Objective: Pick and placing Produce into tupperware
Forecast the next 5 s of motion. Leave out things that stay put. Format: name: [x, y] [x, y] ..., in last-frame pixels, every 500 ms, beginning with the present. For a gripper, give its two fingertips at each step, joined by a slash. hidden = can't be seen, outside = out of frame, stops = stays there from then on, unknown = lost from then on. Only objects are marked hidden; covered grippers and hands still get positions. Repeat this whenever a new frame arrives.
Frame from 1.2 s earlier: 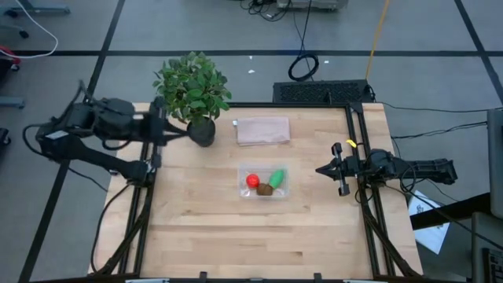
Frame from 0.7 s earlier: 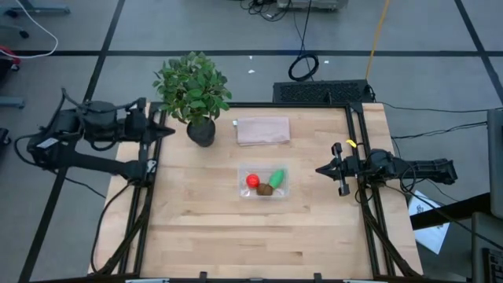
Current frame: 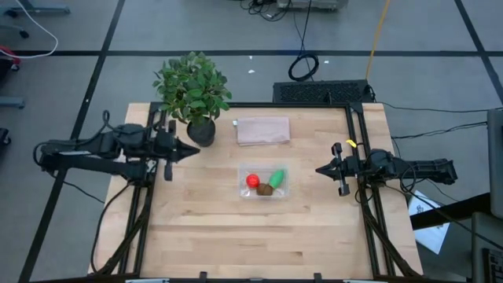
robot's left gripper: [200, 150]/[200, 150] [181, 138]/[181, 138] [185, 145]/[185, 145] [197, 158]/[197, 158] [200, 163]/[200, 163] stops

